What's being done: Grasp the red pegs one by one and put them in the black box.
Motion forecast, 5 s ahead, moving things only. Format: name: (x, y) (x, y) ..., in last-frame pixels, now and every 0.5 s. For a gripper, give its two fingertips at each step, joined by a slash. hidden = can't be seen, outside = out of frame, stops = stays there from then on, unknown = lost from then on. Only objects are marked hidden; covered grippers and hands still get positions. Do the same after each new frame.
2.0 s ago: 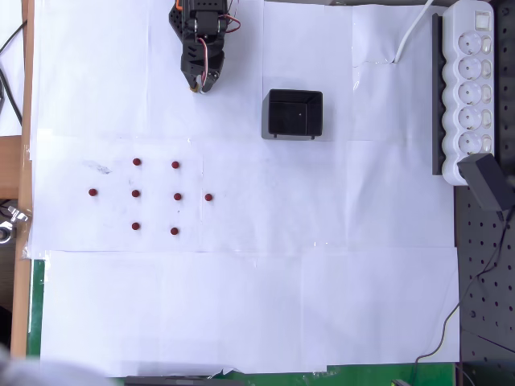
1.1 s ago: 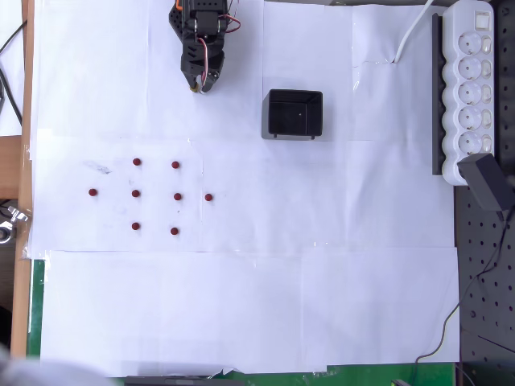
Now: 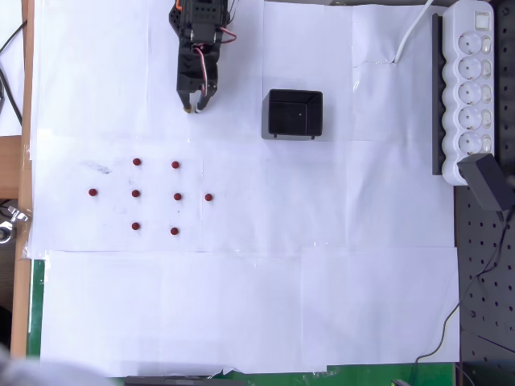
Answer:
red peg: (175, 165) (175, 165) (175, 165) (175, 165) (175, 167) (175, 168) (175, 168) (172, 168) (175, 161) (196, 140) (276, 117)
black robot gripper: (188, 111)/(197, 112) (178, 125)/(192, 129) (175, 135)/(193, 139) (174, 145)/(199, 150) (173, 159)/(198, 164) (170, 162)/(195, 167) (165, 166)/(190, 171) (165, 166)/(181, 169) (169, 159)/(181, 161) (192, 139)/(202, 141) (270, 116)/(282, 117)

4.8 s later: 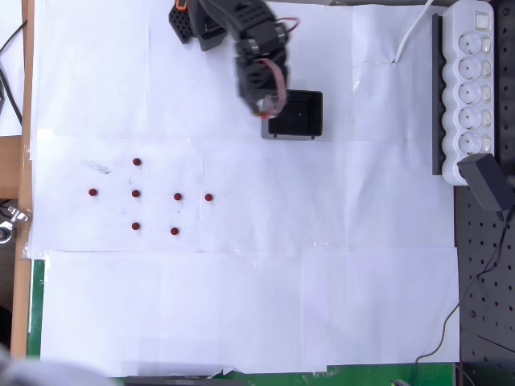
red peg: (264, 114) (295, 122) (288, 117) (280, 111) (273, 105) stops
red peg: (137, 162) (137, 162) (137, 162) (137, 162) (137, 162) (137, 162) (137, 162) (137, 162) (137, 162) (136, 161) (161, 145)
black robot gripper: (258, 113)/(270, 113) (288, 121)/(301, 122) (280, 120)/(301, 122) (237, 122)/(262, 125) (157, 130)/(179, 136) (146, 142)/(166, 151) (136, 153)/(155, 163) (133, 157)/(150, 166) (130, 162)/(144, 170) (130, 160)/(141, 166) (155, 144)/(166, 148)

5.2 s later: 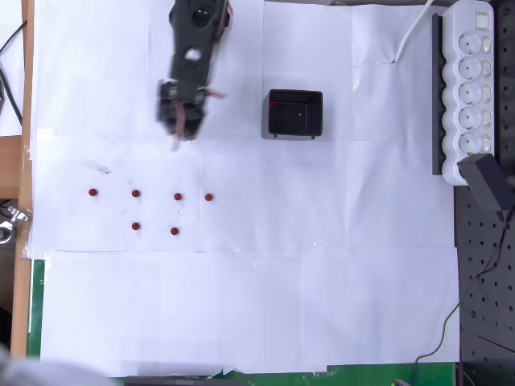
red peg: (178, 135) (269, 113) (297, 117) (293, 123) stops
black robot gripper: (172, 133)/(183, 137) (263, 113)/(276, 114) (291, 115)/(306, 117) (276, 125)/(294, 127) (248, 140)/(267, 142) (220, 156)/(240, 157) (208, 171)/(227, 172) (200, 185)/(218, 187) (201, 193)/(220, 195) (202, 195)/(220, 198) (202, 197)/(218, 199)

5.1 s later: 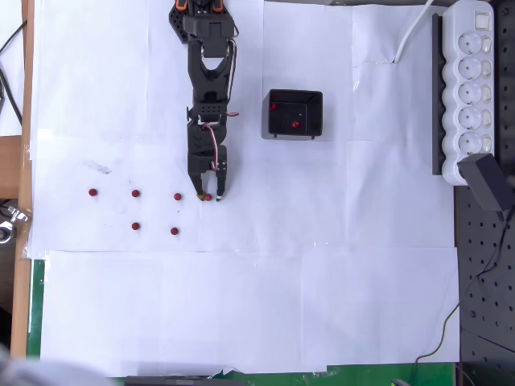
red peg: (274, 106) (274, 106) hidden (274, 106) (275, 109) (279, 120) stops
red peg: (208, 197) (210, 194) (250, 153) (298, 109) (292, 121) (282, 126) stops
black robot gripper: (202, 198)/(218, 199) (205, 194)/(216, 196) (245, 153)/(256, 153) (291, 108)/(304, 109) (287, 118)/(303, 121) (258, 130)/(286, 135) (202, 161)/(229, 167) (181, 180)/(206, 187) (176, 187)/(200, 193) (173, 192)/(197, 198) (171, 196)/(195, 203)

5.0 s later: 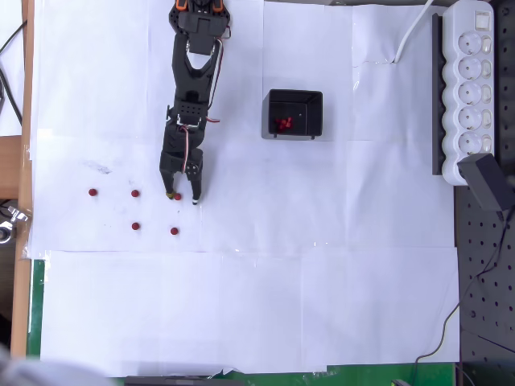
red peg: (178, 196) (178, 196) (177, 196) (201, 166) (260, 123) (301, 111) hidden (279, 119) stops
black robot gripper: (171, 196)/(195, 203) (170, 197)/(190, 201) (171, 197)/(183, 199) (195, 166)/(206, 167) (254, 122)/(267, 123) (295, 110)/(309, 111) (287, 120)/(309, 122) (225, 132)/(255, 137) (161, 145)/(190, 152) (136, 163)/(164, 172) (128, 177)/(155, 188)

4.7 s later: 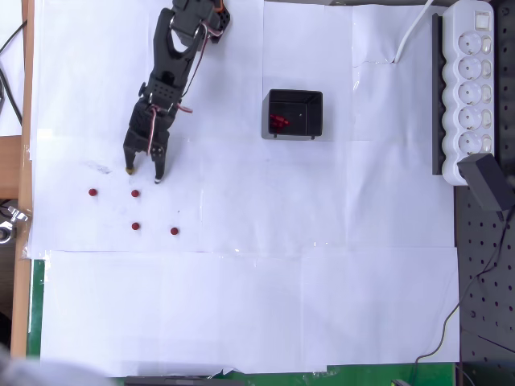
red peg: (135, 193) (135, 193) (135, 193) (135, 193) (135, 193) (139, 185) (239, 123) (268, 123) (291, 123) hidden (280, 111)
black robot gripper: (130, 172)/(157, 182) (128, 181)/(154, 192) (126, 187)/(151, 198) (126, 190)/(151, 201) (126, 191)/(141, 199) (134, 183)/(145, 188) (233, 123)/(245, 123) (262, 123)/(274, 123) (283, 121)/(299, 123) (279, 122)/(307, 125) (138, 150)/(156, 159)

